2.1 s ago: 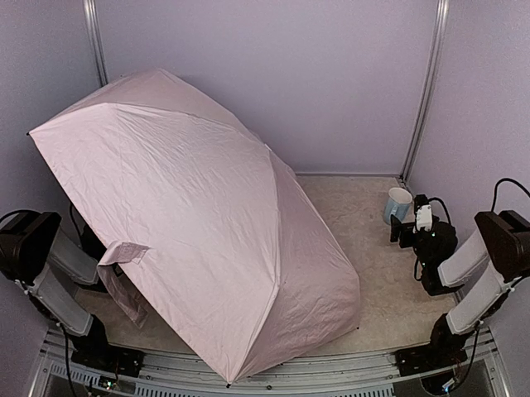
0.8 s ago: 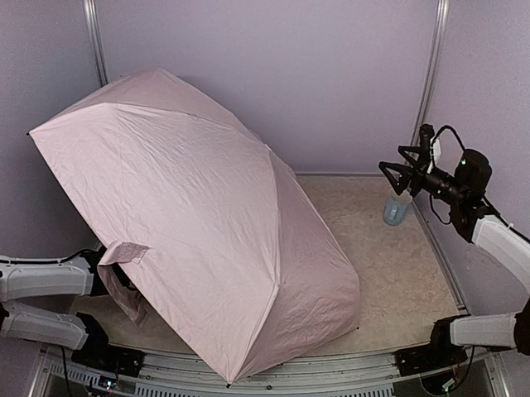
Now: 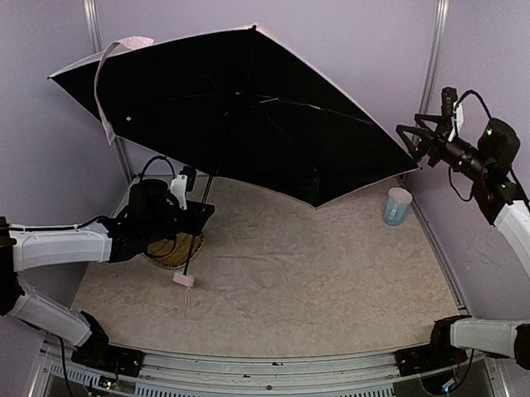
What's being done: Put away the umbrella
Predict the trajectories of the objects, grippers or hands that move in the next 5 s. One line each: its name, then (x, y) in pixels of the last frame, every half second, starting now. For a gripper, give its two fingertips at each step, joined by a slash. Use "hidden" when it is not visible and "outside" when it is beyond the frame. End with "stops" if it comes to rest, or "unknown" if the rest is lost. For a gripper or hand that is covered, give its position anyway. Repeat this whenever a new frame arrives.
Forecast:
pink umbrella with black lining: (234, 120) (248, 108) (254, 112) (263, 112) (267, 98) (252, 89) (254, 85) (259, 85) (266, 88) stops
robot's left gripper: (211, 208)/(213, 208) (236, 193)/(238, 192) (249, 197)/(251, 197) (256, 201)/(258, 201) (257, 195)/(258, 195) (262, 190)/(263, 189) (265, 189)/(265, 189) (269, 186)/(269, 186) (271, 191)/(272, 191) stops
robot's right gripper: (398, 127)/(416, 117) (442, 91)/(468, 94) (380, 160)/(382, 149) (261, 178)/(276, 172) (262, 156)/(266, 156) (263, 132)/(262, 130) (272, 92)/(271, 98) (275, 74)/(271, 86) (274, 78)/(271, 88) (278, 92)/(275, 104) (281, 78)/(277, 88)

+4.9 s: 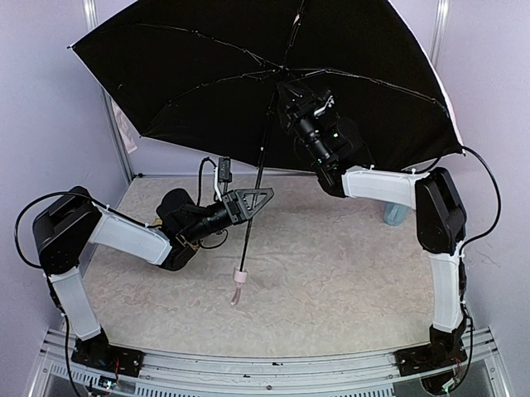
pink umbrella with black lining: (268, 90) (266, 88) (262, 94) (267, 101) (286, 106) (292, 110) (294, 110) (295, 103) (288, 102) (281, 104) (287, 112)
robot's left gripper: (271, 192)/(272, 191) (271, 191)/(271, 190) (270, 188)/(270, 188) (270, 190)/(271, 190) (272, 191)/(274, 191) (270, 194)/(272, 194) (269, 195)/(273, 196) (269, 218)/(279, 221) (273, 226)/(273, 226) (275, 228)/(276, 228) (274, 230)/(275, 231)
robot's right gripper: (280, 84)/(277, 95) (280, 79)/(277, 88) (275, 88)/(274, 91) (274, 93)/(273, 105) (285, 92)/(290, 100) (284, 101)/(288, 108) (285, 105)/(287, 108) (285, 91)/(288, 93) (281, 73)/(284, 75) (273, 91)/(278, 92) (282, 104)/(287, 104)

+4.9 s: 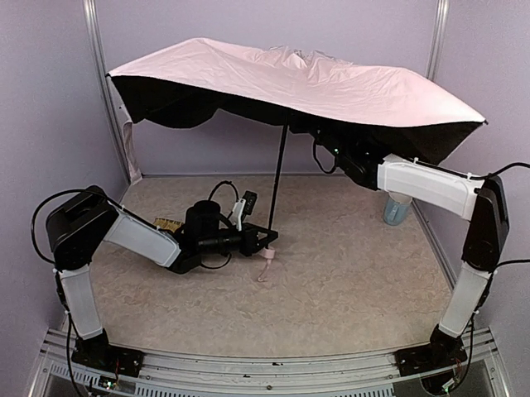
pink umbrella with black lining: (295, 104) (249, 153) (285, 132) (323, 115) (361, 110) (371, 124) (368, 137) (365, 142) (363, 134) (373, 145) (365, 182)
robot's left gripper: (274, 230)/(275, 231) (262, 175)/(263, 175) (262, 179)/(265, 178) (269, 211)/(277, 218) (218, 209)/(225, 211) (240, 237)/(249, 257) (273, 225)/(281, 247) (288, 240)/(289, 243) (263, 215)/(263, 215) (265, 181)/(265, 181) (256, 174)/(256, 175)
robot's right gripper: (281, 103)/(286, 103) (250, 166)/(255, 164) (255, 164)/(260, 163) (326, 101)/(330, 101) (350, 92)/(353, 91) (350, 83)/(351, 78) (336, 97)/(337, 91) (334, 101)/(334, 96) (328, 95)/(330, 89) (311, 107)/(313, 99) (309, 171)/(310, 164)

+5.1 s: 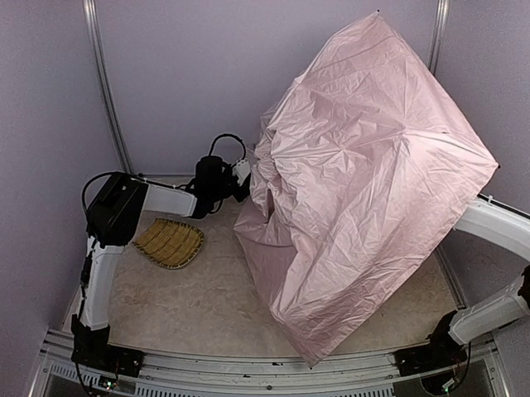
pink umbrella with black lining: (363, 187) (364, 175) (347, 208) (328, 223) (292, 242) (272, 248) (271, 250) (270, 250) (269, 242) (275, 243) (275, 245)
robot's left gripper: (255, 174)/(256, 174) (255, 138)/(256, 138) (232, 185)/(250, 207) (198, 179)/(223, 194) (219, 181)/(244, 197) (233, 173)/(253, 192) (279, 150)/(292, 168) (280, 195)/(280, 195) (255, 240)/(255, 241) (248, 233)/(256, 254) (271, 250)/(272, 280)
robot's right gripper: (308, 179)/(309, 171) (310, 165)/(312, 157) (303, 210)/(304, 203) (300, 228)/(300, 221) (283, 252)/(284, 247) (283, 273)/(287, 240) (293, 276)/(297, 245) (297, 269)/(302, 238) (303, 232)/(310, 201) (269, 241)/(276, 224) (278, 235)/(285, 217)

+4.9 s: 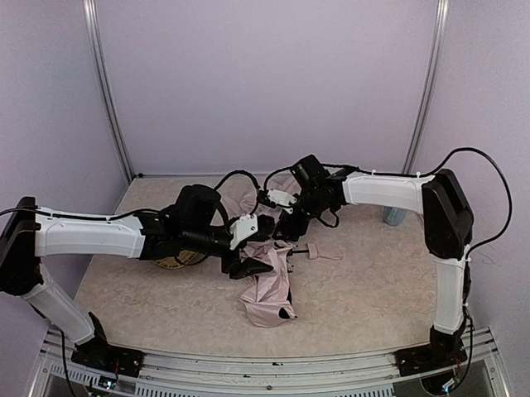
pink umbrella with black lining: (275, 245) (274, 245) (274, 240) (280, 216) (284, 179) (287, 166) (298, 175) (301, 205) (298, 226) (299, 229) (296, 230)
robot's left gripper: (267, 237)/(270, 267) (272, 278)/(271, 306) (255, 263)/(259, 290) (231, 232)/(248, 255) (234, 231)/(249, 250) (251, 234)/(255, 239) (264, 208)/(268, 214) (261, 209)/(272, 217) (208, 204)/(226, 204) (292, 162)/(304, 185) (311, 211)/(311, 232)
robot's right gripper: (274, 238)/(281, 220) (296, 250)/(300, 236) (293, 254)/(293, 250) (301, 220)/(301, 219) (304, 188)/(304, 187) (304, 186)/(304, 185) (306, 216)/(306, 215) (310, 259)/(310, 258) (313, 270)/(313, 270) stops

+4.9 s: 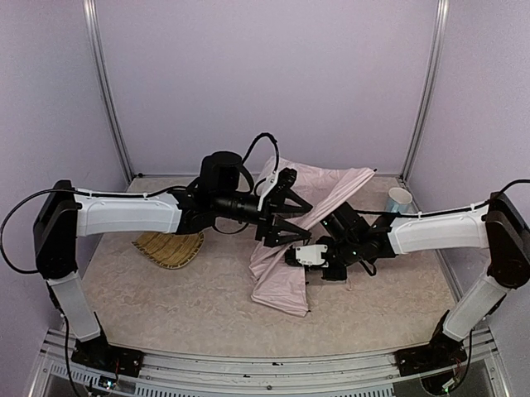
pink umbrella with black lining: (298, 229) (287, 232) (278, 235) (268, 233) (266, 234) (266, 234) (266, 234) (265, 235) (263, 237) stops
robot's left gripper: (311, 209)/(310, 235) (297, 212)/(297, 212) (268, 211)/(268, 212) (268, 221)/(268, 221) (273, 222)/(273, 223) (274, 223)/(274, 223) (273, 220)/(280, 236) (233, 209)/(244, 235) (248, 238)/(249, 240) (256, 234)/(259, 238) (232, 225)/(243, 245)
robot's right gripper: (312, 268)/(312, 267) (310, 266)/(310, 266) (306, 262)/(306, 262) (303, 250)/(313, 213) (317, 164)/(331, 158) (309, 173)/(322, 177) (310, 181)/(310, 181) (305, 178)/(305, 178) (290, 181)/(290, 181) (268, 201)/(268, 201) (268, 216)/(268, 216)

